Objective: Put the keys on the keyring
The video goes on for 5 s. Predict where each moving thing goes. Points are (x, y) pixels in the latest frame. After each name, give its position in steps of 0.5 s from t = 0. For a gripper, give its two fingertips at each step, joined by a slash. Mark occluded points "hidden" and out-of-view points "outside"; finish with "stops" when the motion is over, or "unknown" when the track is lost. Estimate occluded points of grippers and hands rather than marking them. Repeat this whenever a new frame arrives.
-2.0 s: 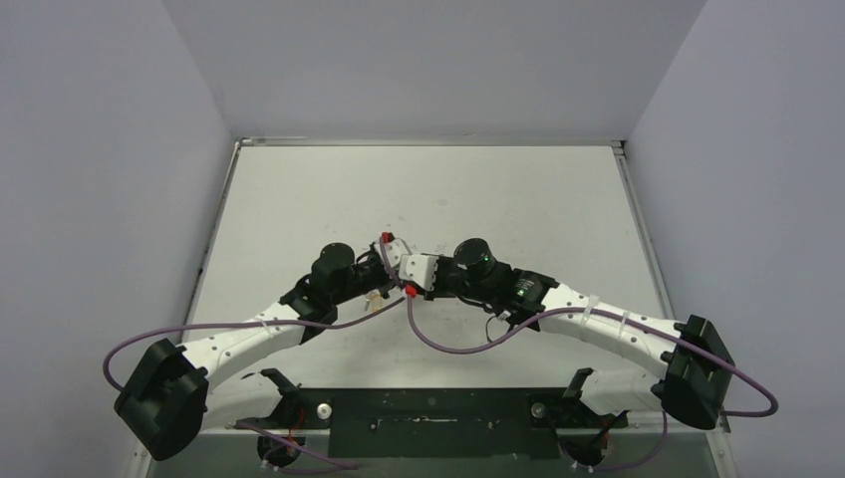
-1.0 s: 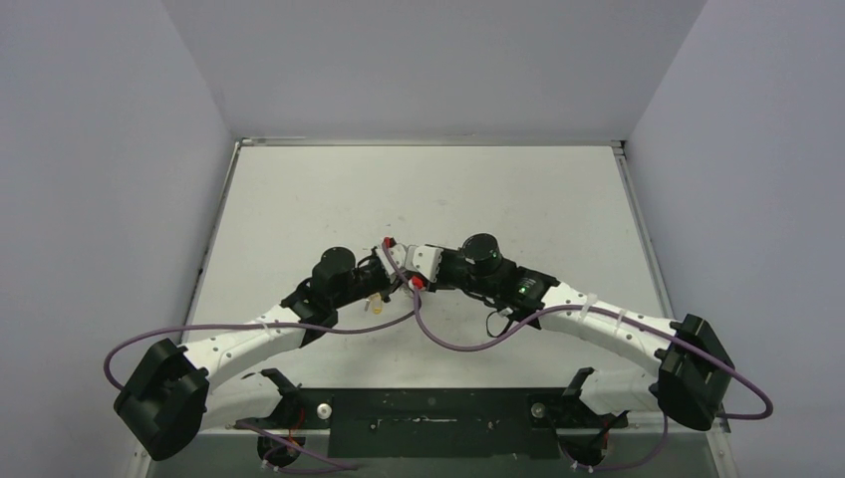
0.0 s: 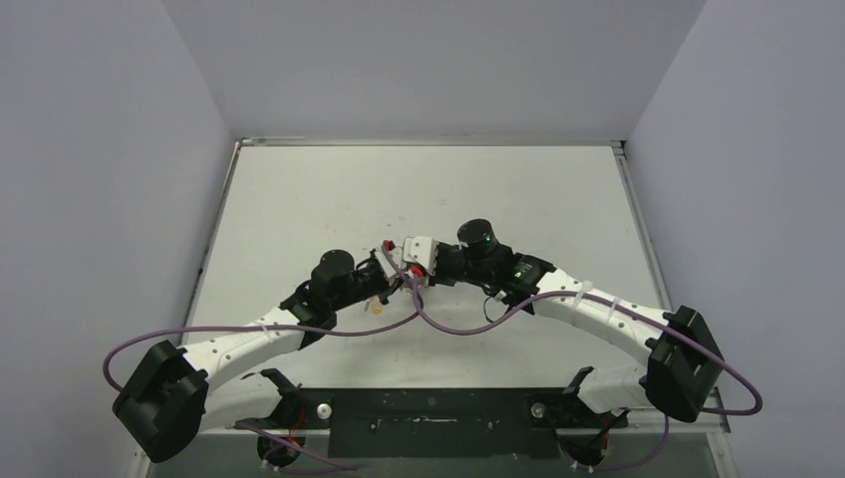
robot's right gripper: (415, 264)/(415, 264) (420, 262)/(420, 262) (424, 264)/(431, 246) (433, 236)/(443, 227) (426, 257)/(436, 254) (417, 270)/(427, 267) (423, 272)/(432, 264) (416, 277)/(421, 269) (417, 278)/(419, 275) stops

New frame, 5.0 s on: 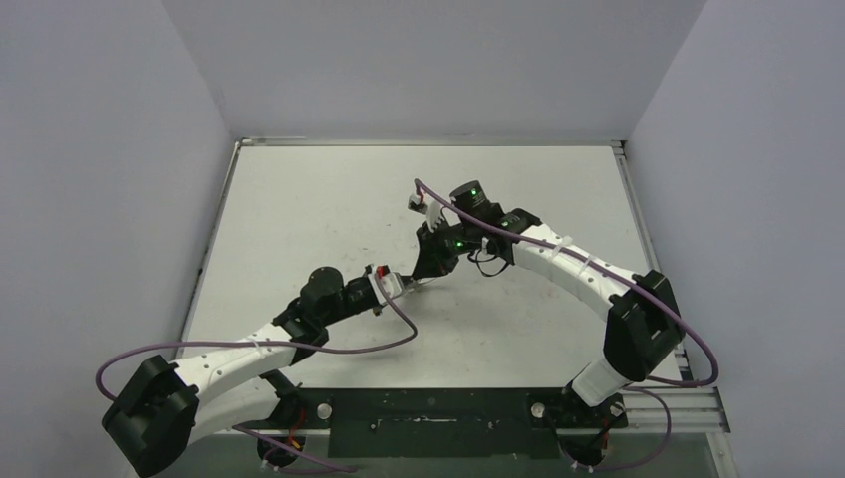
large flat metal keyring: (420, 280) (419, 282) (418, 279) (419, 273) (419, 269) (416, 269) (416, 270) (408, 265) (386, 273) (352, 290) (321, 305)
key with black head: hidden hidden hidden hidden (405, 279) (412, 282) (410, 284) (407, 282) (387, 288) (355, 302) (327, 315)
robot's left gripper: (414, 279)/(414, 279) (414, 273)/(414, 274) (411, 265)/(419, 279) (397, 247)/(407, 261) (405, 244)/(410, 256) (413, 248)/(415, 255) (416, 252)/(416, 252) (410, 252)/(410, 252) (393, 260)/(393, 260) (352, 265)/(352, 265) (312, 289)/(312, 289)
robot's right gripper: (413, 274)/(413, 274) (413, 265)/(413, 265) (416, 243)/(416, 243) (418, 239)/(418, 239) (412, 243)/(412, 243) (408, 247)/(408, 247) (409, 246)/(409, 246) (409, 255)/(416, 242) (417, 249)/(431, 229) (404, 270)/(423, 255) (385, 316)/(399, 298)

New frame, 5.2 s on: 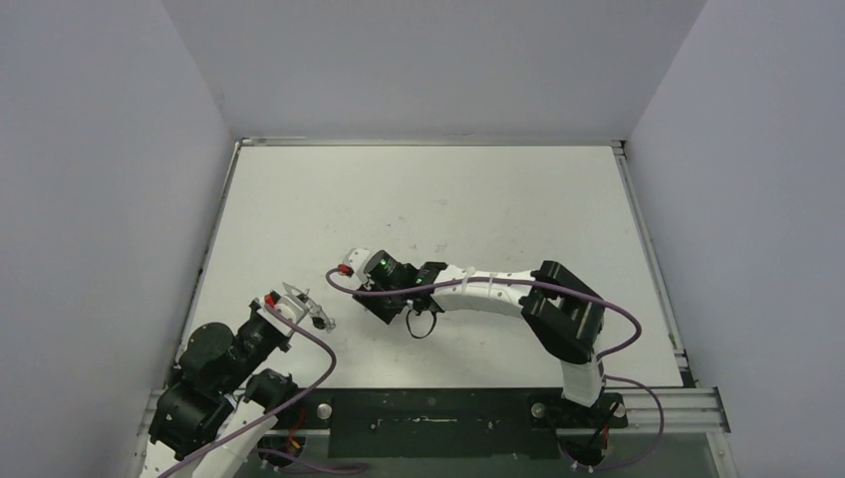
large flat metal keyring: (308, 308) (309, 311) (311, 312) (315, 313) (321, 313) (328, 313) (339, 312) stops
key with yellow tag: hidden hidden (373, 303) (369, 300) (369, 296) (377, 289) stops
key with black head: (318, 322) (319, 324) (321, 325) (325, 325) (330, 325) (335, 325) (346, 322) stops
robot's left gripper: (307, 296)/(307, 296) (307, 298)/(307, 298) (309, 299)/(309, 299) (313, 300)/(313, 300) (314, 301)/(314, 301) (320, 302)/(320, 302) (337, 299)/(337, 299) stops
robot's right gripper: (379, 309)/(388, 295) (371, 300)/(377, 290) (372, 301)/(376, 293) (368, 299)/(373, 290) (365, 288)/(365, 288) (385, 282)/(385, 282) (388, 279)/(391, 275) (370, 282)/(376, 275) (379, 281)/(382, 277) (380, 276)/(381, 275) (376, 282)/(383, 274)

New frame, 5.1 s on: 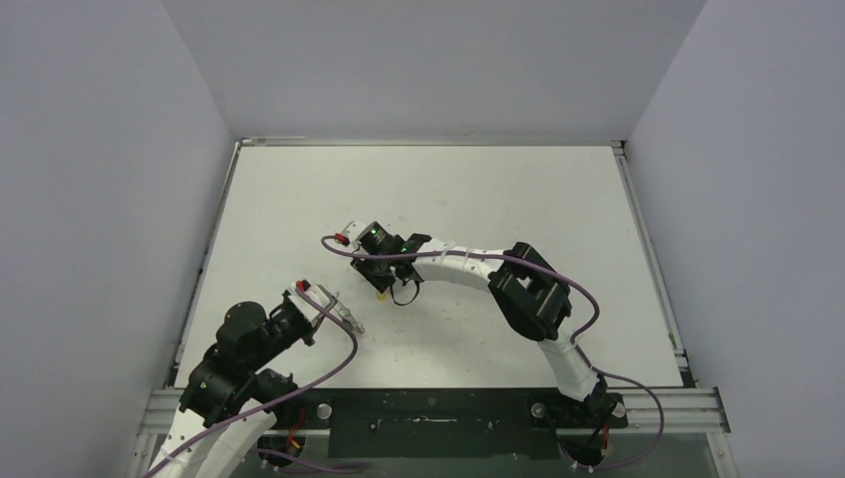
large flat metal keyring: (342, 312) (342, 312) (344, 311) (358, 310) (371, 310) (379, 309) stops
key with yellow tag: (382, 289) (383, 290) (387, 291) (403, 288) (419, 285) (426, 285) (417, 291) (408, 296) stops
key with black head: (347, 322) (347, 322) (350, 322) (365, 322) (380, 322) (389, 322) stops
robot's left gripper: (337, 299)/(337, 299) (337, 299)/(337, 299) (337, 299)/(337, 299) (347, 297)/(347, 297) (389, 292)/(389, 292) stops
robot's right gripper: (375, 283)/(382, 275) (372, 287)/(378, 279) (374, 279)/(374, 279) (398, 271)/(398, 271) (429, 260)/(429, 260) (413, 289)/(413, 289) (405, 290)/(405, 290) (402, 287)/(402, 287) (393, 288)/(393, 288) (397, 282)/(397, 282) (399, 281)/(399, 280)

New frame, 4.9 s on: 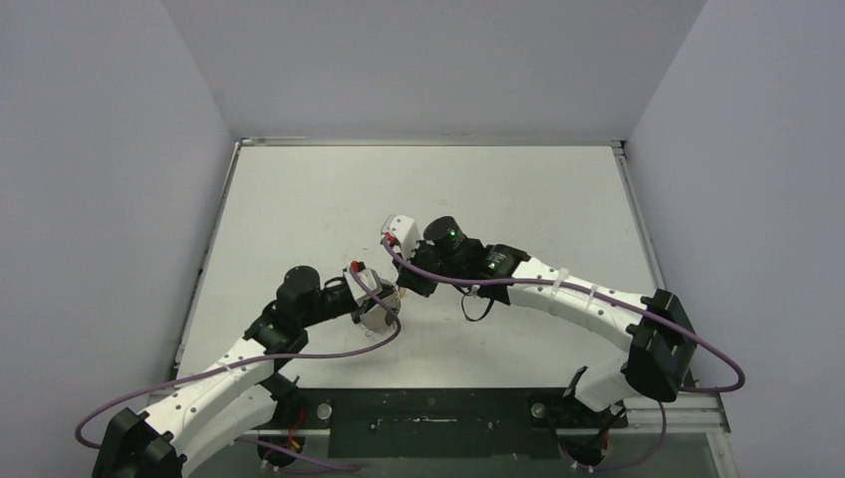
large flat metal keyring: (378, 306) (379, 306) (383, 306) (385, 305) (387, 305) (388, 300) (389, 295) stops
key with yellow tag: (403, 293) (401, 293) (403, 300) (405, 302) (407, 302) (408, 295) (409, 287) (412, 280) (421, 272) stops
key with black head: (389, 318) (389, 318) (392, 320) (396, 320) (397, 320) (400, 313) (403, 307) (405, 301) (404, 296) (399, 302) (398, 304)
robot's left gripper: (394, 289)/(394, 289) (395, 289)/(395, 289) (397, 297)/(397, 297) (399, 298)/(399, 298) (398, 299)/(398, 299) (399, 298)/(399, 298) (396, 276)/(404, 299) (398, 250)/(408, 270) (395, 242)/(400, 259) (411, 247)/(413, 260) (414, 258)/(416, 269)
robot's right gripper: (399, 281)/(399, 281) (407, 288)/(424, 263) (402, 296)/(411, 262) (395, 293)/(395, 282) (400, 294)/(400, 285) (400, 295)/(400, 295) (405, 290)/(405, 290) (412, 263)/(412, 263) (420, 260)/(420, 260) (416, 266)/(416, 266) (416, 269)/(416, 269)

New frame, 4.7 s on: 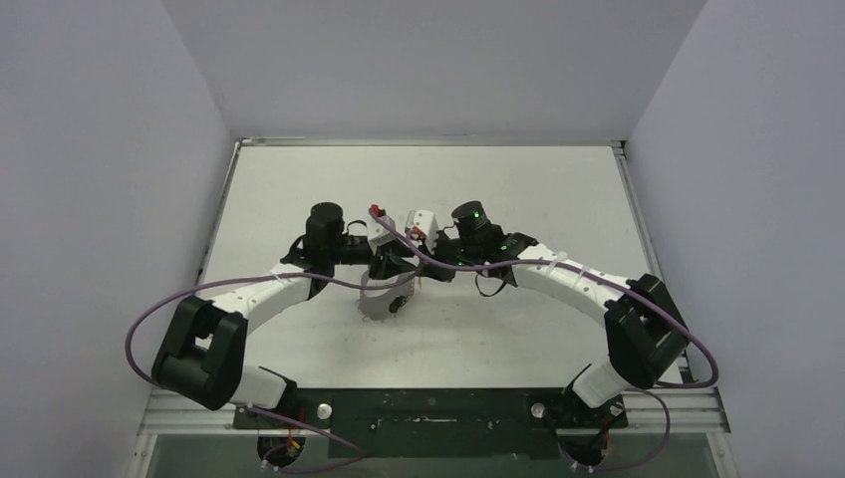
key with black head: (396, 305) (400, 304) (401, 304) (398, 305) (398, 303) (398, 301) (397, 301) (401, 295) (410, 289) stops
robot's right gripper: (416, 271)/(416, 271) (416, 267)/(416, 267) (416, 268)/(416, 268) (418, 265)/(423, 252) (413, 265)/(418, 252) (412, 264)/(413, 262) (411, 266)/(411, 266) (409, 273)/(412, 264) (409, 266)/(412, 255) (410, 265)/(410, 259) (410, 268)/(410, 263)

